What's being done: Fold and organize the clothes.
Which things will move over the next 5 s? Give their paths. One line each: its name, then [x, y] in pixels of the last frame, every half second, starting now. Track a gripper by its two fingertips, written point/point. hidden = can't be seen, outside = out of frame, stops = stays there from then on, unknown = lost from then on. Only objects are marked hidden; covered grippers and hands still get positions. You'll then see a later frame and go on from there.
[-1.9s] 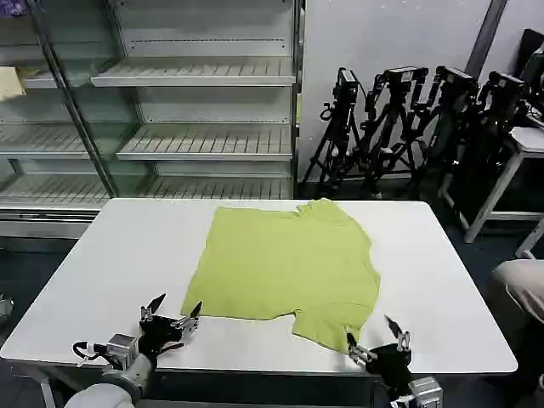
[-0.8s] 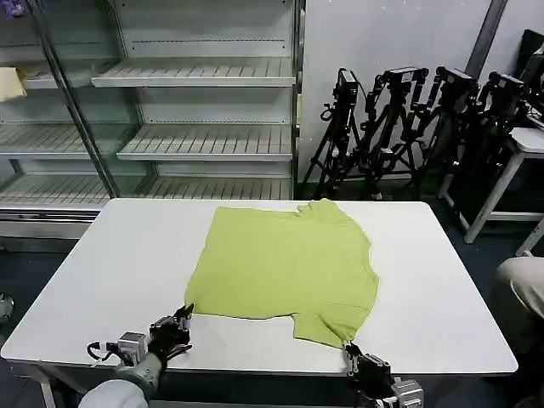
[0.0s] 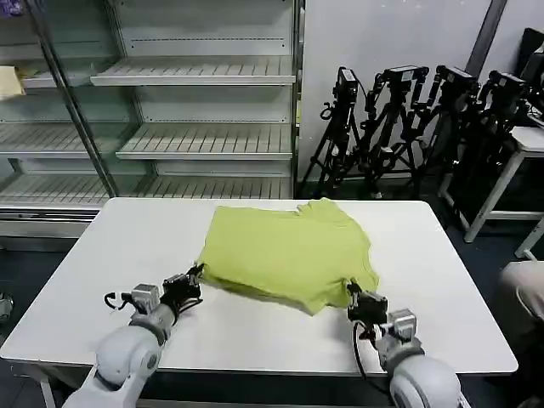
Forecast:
lime green T-shirt: [289, 253] [289, 247] [289, 247] [289, 247] [289, 247] [289, 247] [290, 256] [284, 280] [277, 296] stops
robot's left gripper: [203, 262]/[204, 262] [206, 255]/[206, 255] [191, 252]/[216, 253] [190, 260]/[217, 262] [201, 270]/[201, 270] [201, 273]/[202, 273] [198, 281]/[198, 281] [181, 313]/[181, 313] [151, 315]/[183, 320] [157, 267]/[188, 274] [179, 241]/[206, 246]
robot's right gripper: [342, 266]/[342, 266] [342, 251]/[342, 251] [336, 253]/[363, 247] [347, 270]/[375, 264] [363, 278]/[363, 278] [362, 283]/[362, 283] [366, 298]/[366, 298] [366, 320]/[366, 320] [358, 327]/[391, 317] [353, 268]/[384, 261] [328, 229]/[355, 225]

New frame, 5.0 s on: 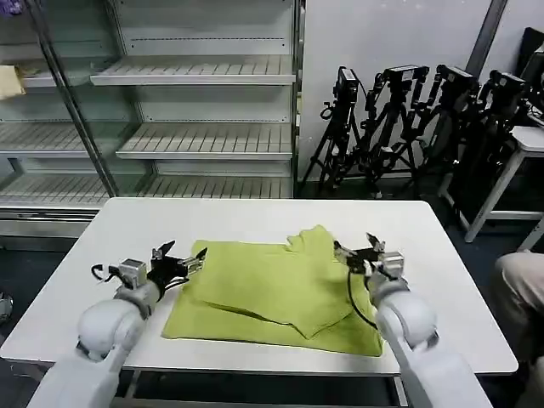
robot's left gripper: [179, 241]/[206, 246] [184, 239]/[208, 243] [198, 242]/[198, 242] [201, 244]/[201, 244] [198, 242]/[199, 242] [192, 243]/[193, 243] [192, 253]/[192, 253] [188, 247]/[213, 251] [195, 238]/[218, 241] [210, 240]/[210, 240] [210, 242]/[210, 242]
robot's right gripper: [328, 229]/[355, 225] [313, 222]/[337, 219] [323, 225]/[323, 225] [319, 227]/[319, 227] [321, 227]/[321, 227] [331, 226]/[331, 226] [332, 240]/[332, 240] stops

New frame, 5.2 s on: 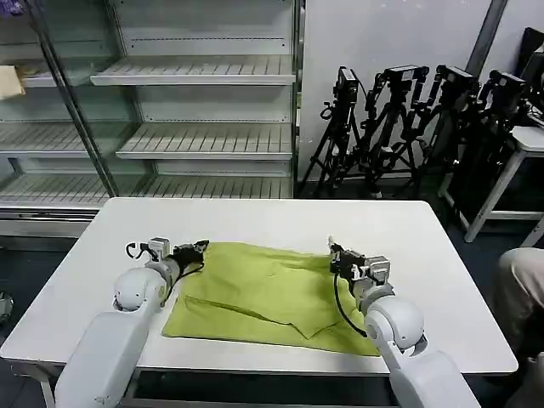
lime green T-shirt: [271, 298] [271, 299] [271, 303] [271, 307] [271, 310] [272, 310] [272, 310] [273, 310] [273, 310] [241, 302] [208, 294]
robot's left gripper: [207, 242]/[208, 242] [200, 240]/[200, 240] [199, 250]/[199, 250] [196, 266]/[197, 267] [190, 269]/[191, 269] [176, 273]/[203, 280] [173, 278]/[201, 282] [191, 290]/[191, 290] [196, 294]/[197, 294] [184, 289]/[184, 289] [105, 259]/[105, 259]
robot's right gripper: [329, 239]/[329, 239] [330, 241]/[330, 241] [332, 247]/[332, 247] [336, 259]/[336, 259] [338, 268]/[338, 268] [324, 277]/[352, 271] [336, 276]/[366, 269] [345, 280]/[375, 274] stops

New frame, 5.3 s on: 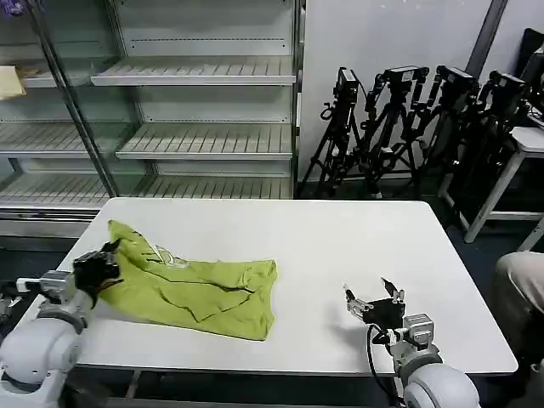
lime green T-shirt: [189, 289] [223, 297] [223, 298] [223, 298] [223, 298] [223, 298] [207, 296] [188, 293] [151, 290] [117, 290] [197, 296]
robot's left gripper: [116, 241]/[117, 241] [203, 254]/[203, 254] [224, 264]/[253, 274] [225, 246]/[255, 253] [175, 256]/[204, 257] [185, 282]/[185, 282] [188, 290]/[188, 289] [191, 287]/[191, 287] [96, 273]/[96, 273] [105, 249]/[106, 249] [242, 283]/[243, 284]
robot's right gripper: [345, 281]/[375, 275] [351, 281]/[382, 275] [351, 279]/[382, 273] [348, 278]/[379, 272] [344, 278]/[375, 272] [350, 278]/[381, 271] [349, 276]/[381, 270] [348, 276]/[380, 270] [342, 276]/[373, 269] [348, 276]/[379, 270] [356, 270]/[388, 264]

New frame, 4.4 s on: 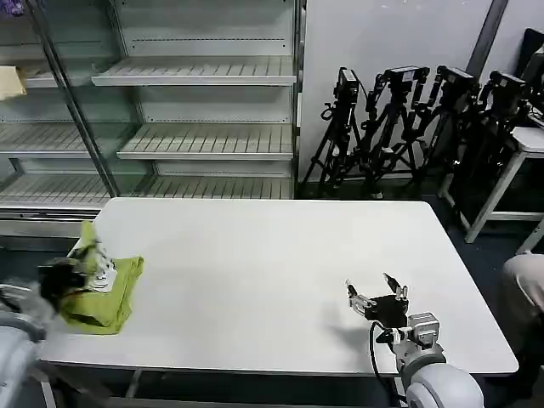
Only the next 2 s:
lime green T-shirt: [99, 288] [189, 296] [231, 298] [252, 300] [272, 302]
robot's left gripper: [79, 248]/[79, 248] [223, 278]/[223, 279] [279, 278]/[280, 278] [292, 269]/[323, 281] [257, 247]/[287, 257]
robot's right gripper: [346, 276]/[377, 269] [355, 273]/[386, 267] [355, 247]/[388, 240] [362, 232]/[395, 224] [360, 229]/[392, 221]

